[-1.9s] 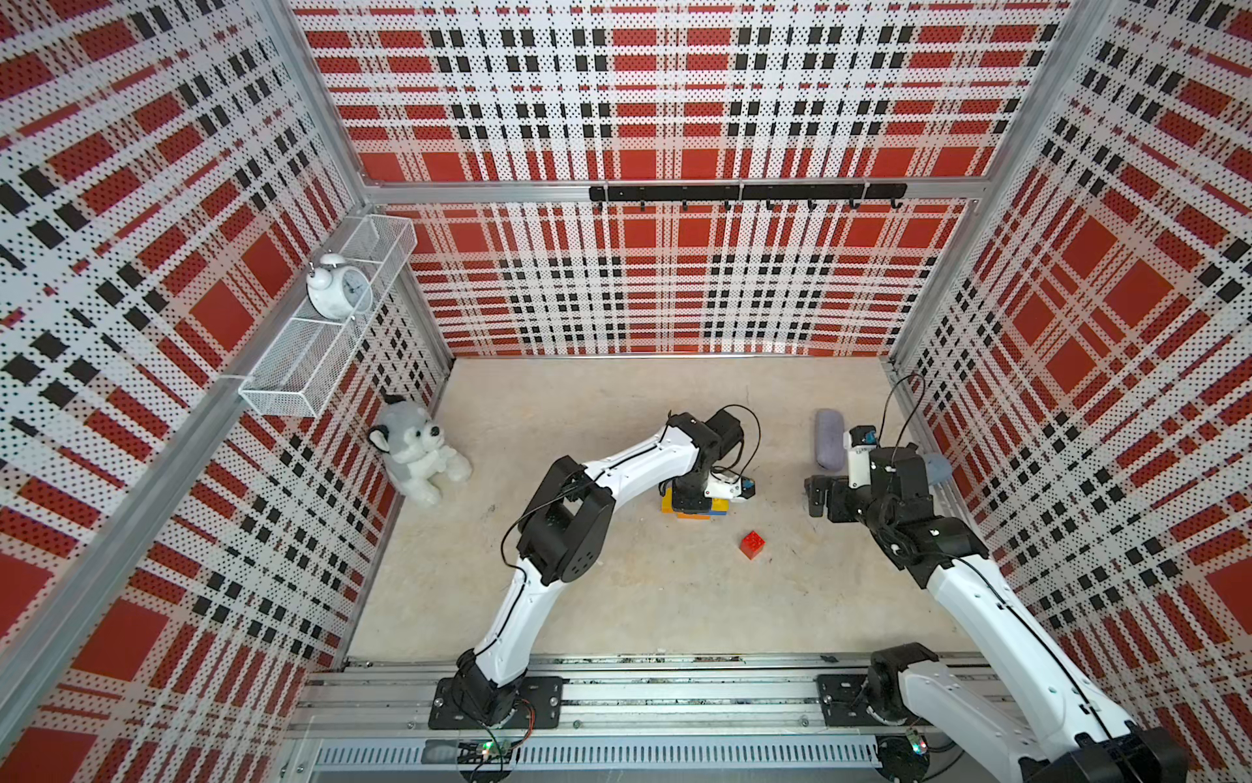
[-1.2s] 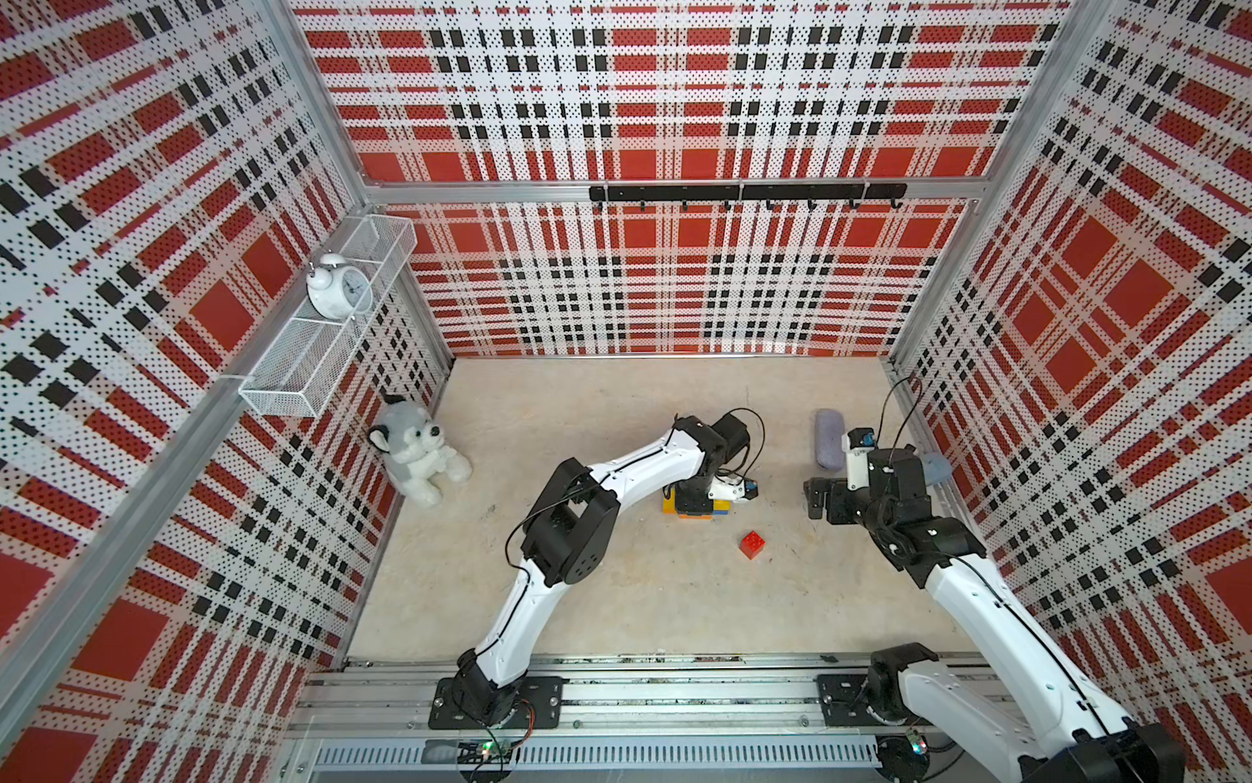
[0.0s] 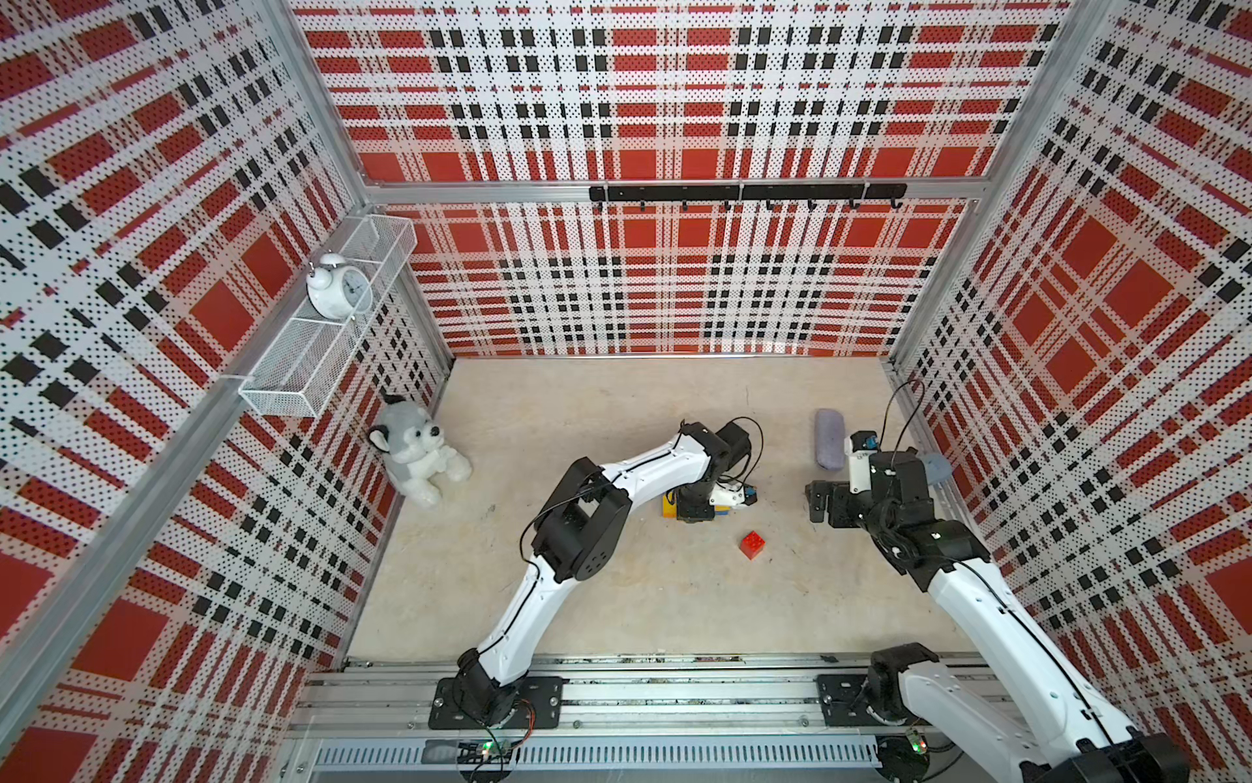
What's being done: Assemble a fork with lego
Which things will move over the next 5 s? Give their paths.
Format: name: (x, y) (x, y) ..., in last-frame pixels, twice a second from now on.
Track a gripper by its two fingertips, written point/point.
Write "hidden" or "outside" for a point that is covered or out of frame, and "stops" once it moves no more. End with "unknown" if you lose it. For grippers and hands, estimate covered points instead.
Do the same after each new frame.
robot's left gripper: (690, 502)/(691, 523) (697, 487)/(698, 515) (694, 463)/(697, 492) (690, 476)/(693, 502) (688, 479)/(691, 505) (688, 482)/(691, 506) (696, 467)/(700, 495) (656, 429)/(673, 468) (576, 448)/(623, 482) (564, 438)/(613, 469) (563, 436)/(612, 466)
robot's right gripper: (808, 489)/(861, 489) (808, 488)/(861, 489) (808, 487)/(860, 487) (808, 487)/(861, 487) (808, 487)/(861, 487) (807, 488)/(859, 488) (807, 477)/(859, 477) (766, 503)/(807, 498) (740, 550)/(777, 537) (736, 551)/(761, 541) (735, 542)/(751, 536)

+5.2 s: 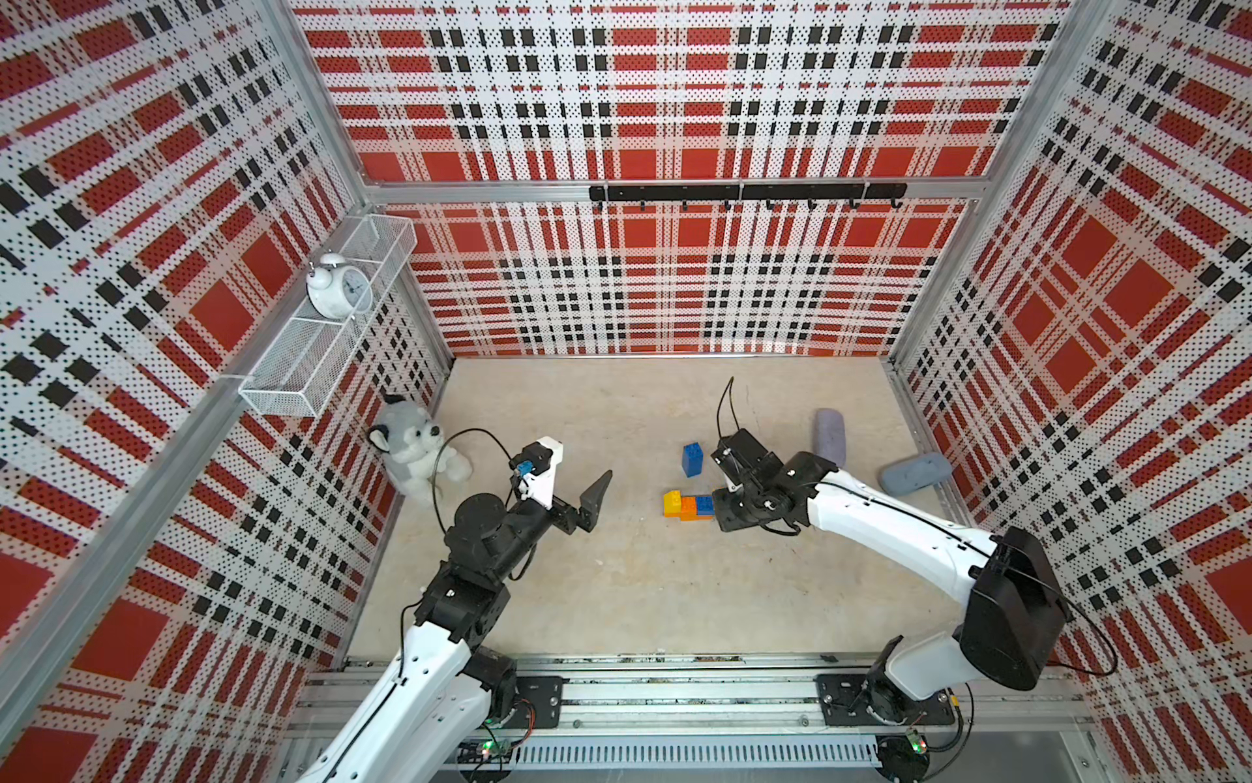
yellow, orange and blue lego bar: (696, 505) (696, 505) (696, 505) (694, 505) (694, 505) (692, 505) (696, 505) (710, 504) (712, 507) (721, 513) (722, 513)
robot's left gripper: (559, 445)/(608, 472) (559, 468)/(606, 492) (561, 471)/(608, 497) (565, 473)/(611, 500) (567, 474)/(612, 502) (568, 474)/(613, 503) (565, 472)/(610, 501) (565, 473)/(610, 501) (562, 474)/(607, 499) (559, 473)/(604, 495) (582, 448)/(622, 473)
robot's right gripper: (718, 515)/(735, 511) (691, 494)/(709, 493) (687, 496)/(704, 495) (690, 499)/(708, 498) (687, 501)/(704, 499) (685, 504)/(702, 501) (688, 503)/(705, 500) (706, 504)/(722, 502) (705, 501)/(722, 499) (713, 507)/(732, 504) (723, 458)/(766, 452)

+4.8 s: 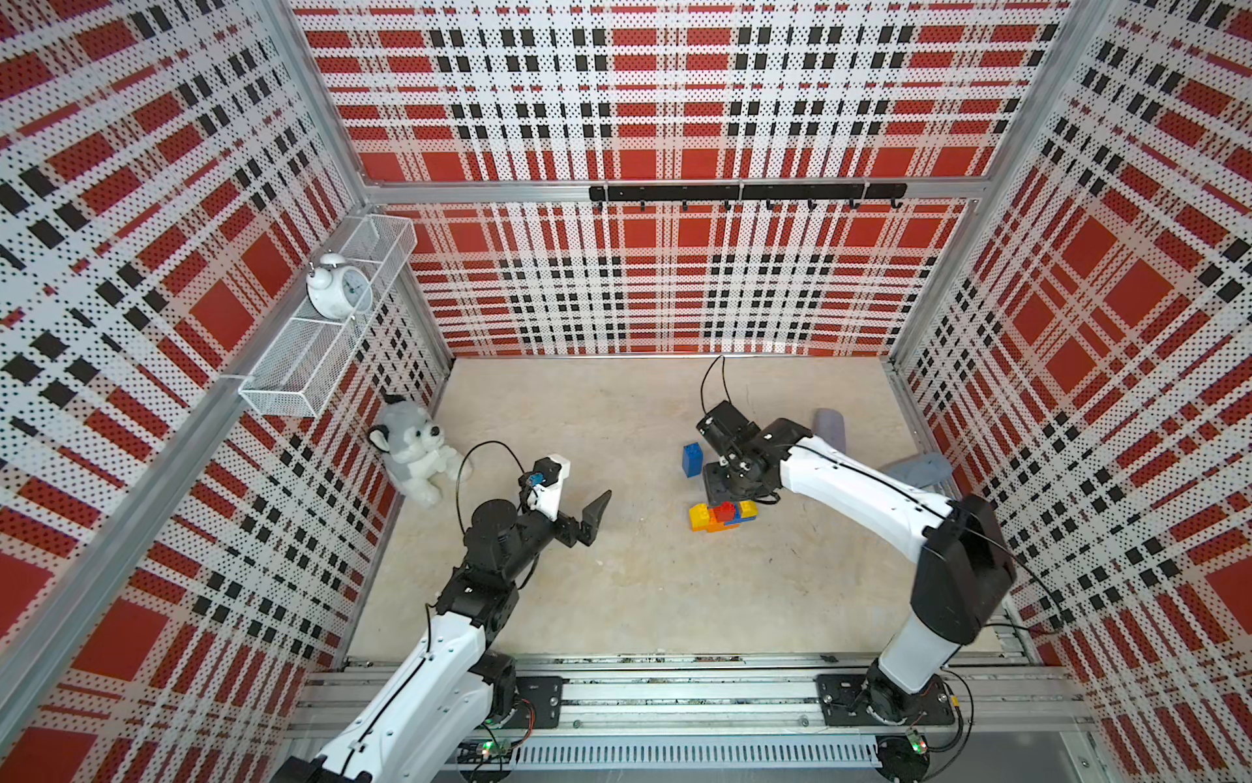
blue lego brick: (692, 460) (692, 460) (692, 460) (681, 466) (661, 476) (657, 525) stops
robot's left gripper: (564, 467)/(608, 492) (642, 420)/(672, 449) (683, 429)/(698, 458) (697, 449)/(701, 463) (667, 464)/(670, 479) (664, 513)/(666, 530) (670, 503)/(673, 534) (621, 432)/(645, 480) (540, 448)/(589, 488) (542, 459)/(589, 497) (544, 461)/(590, 498)
robot's right gripper: (710, 491)/(741, 487) (773, 456)/(825, 455) (781, 473)/(831, 472) (780, 476)/(830, 476) (778, 477)/(827, 477) (778, 468)/(827, 461) (778, 475)/(827, 459) (755, 504)/(772, 452) (728, 527)/(720, 476) (723, 527)/(713, 491) (720, 528)/(713, 501)

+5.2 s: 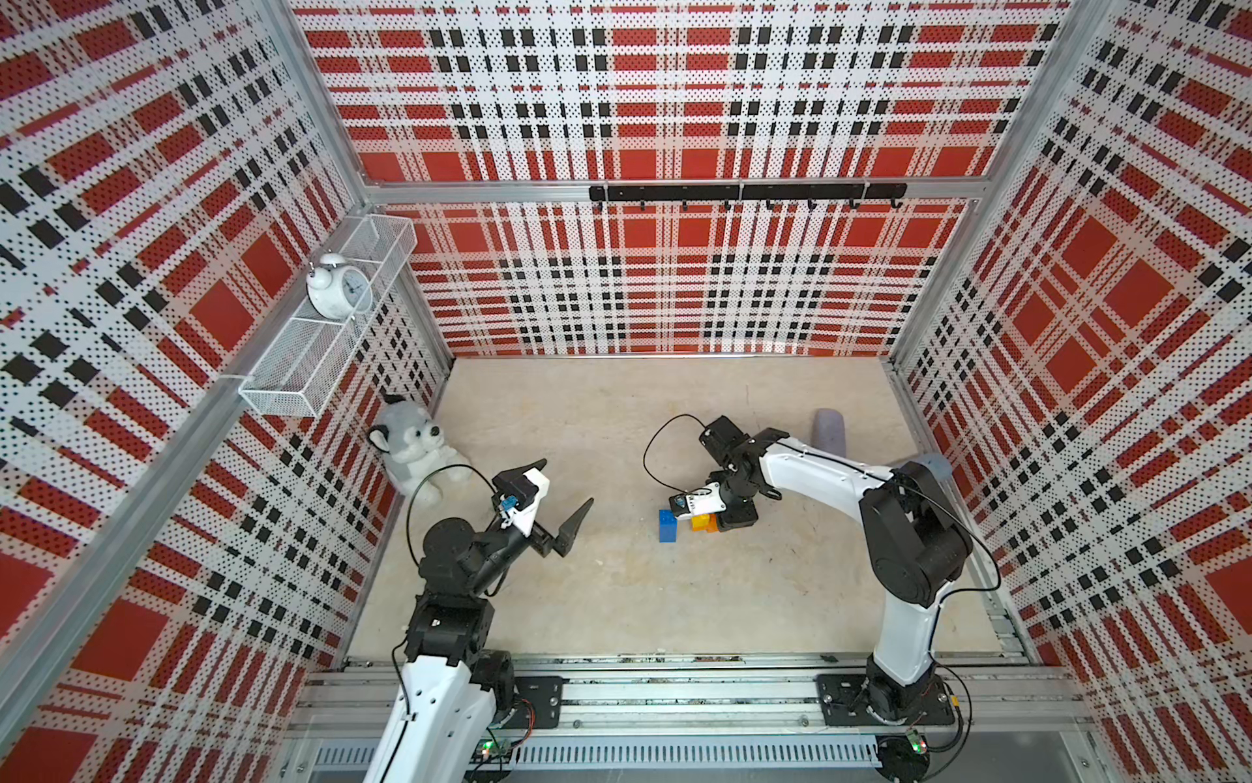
yellow, orange and blue lego bar: (722, 513) (722, 513) (705, 470) (680, 489) (676, 497) (674, 502) stops
robot's left gripper: (545, 462)/(590, 499) (546, 465)/(591, 502) (548, 467)/(592, 507) (553, 482)/(595, 525) (572, 503)/(607, 552) stops
robot's right gripper: (722, 531)/(714, 505) (721, 527)/(716, 511) (705, 480)/(704, 462) (674, 503)/(673, 485) (667, 516)/(664, 499) stops

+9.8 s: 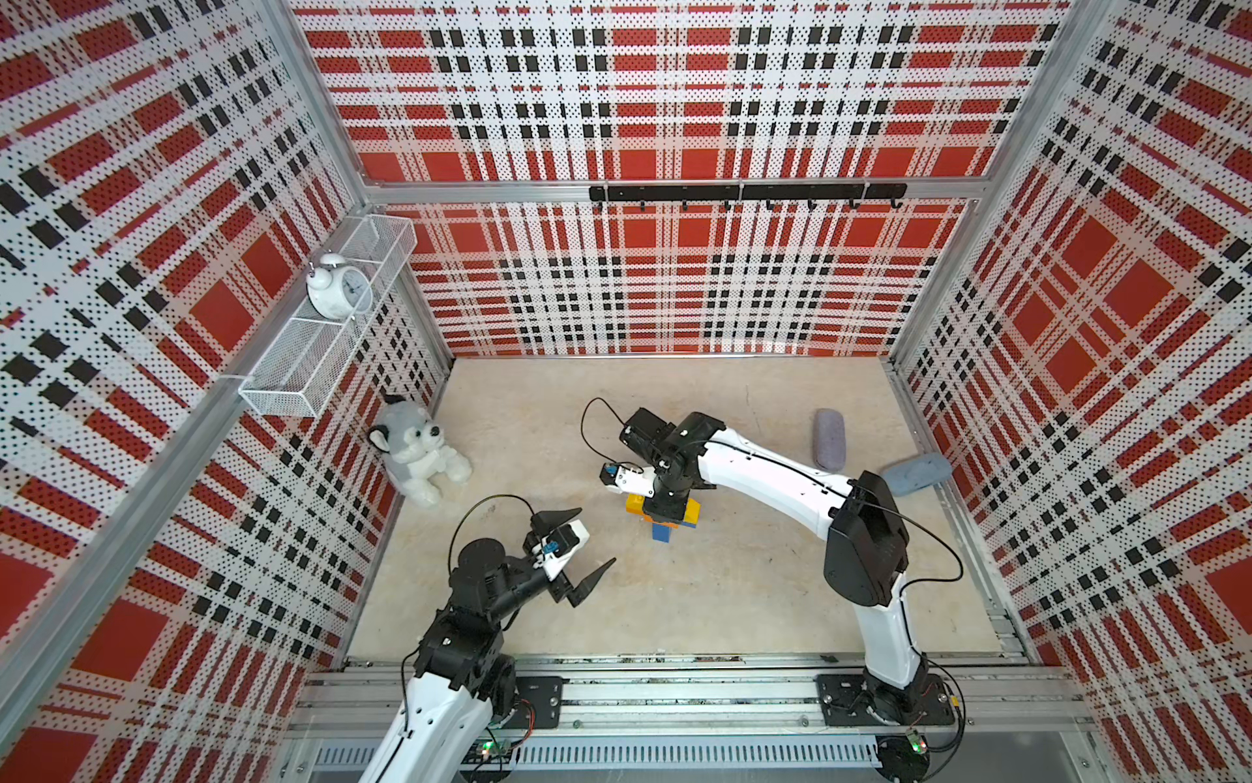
yellow, orange and blue lego bar: (663, 509) (663, 507) (663, 507) (663, 507) (663, 506) (663, 505) (663, 507) (665, 509) (666, 509) (678, 503) (722, 480)
small red lego brick: hidden hidden hidden hidden hidden (659, 501) hidden hidden hidden hidden (722, 478)
blue lego brick: (661, 527) (661, 527) (661, 527) (663, 527) (663, 527) (663, 527) (663, 527) (663, 530) (665, 530) (673, 524) (694, 499)
robot's right gripper: (657, 521)/(661, 504) (660, 522)/(664, 505) (659, 520)/(663, 503) (658, 522)/(664, 500) (655, 523)/(665, 493) (659, 526)/(670, 489) (657, 522)/(665, 499) (659, 522)/(665, 505) (659, 524)/(665, 507) (669, 514)/(676, 499) (711, 492)/(722, 487)

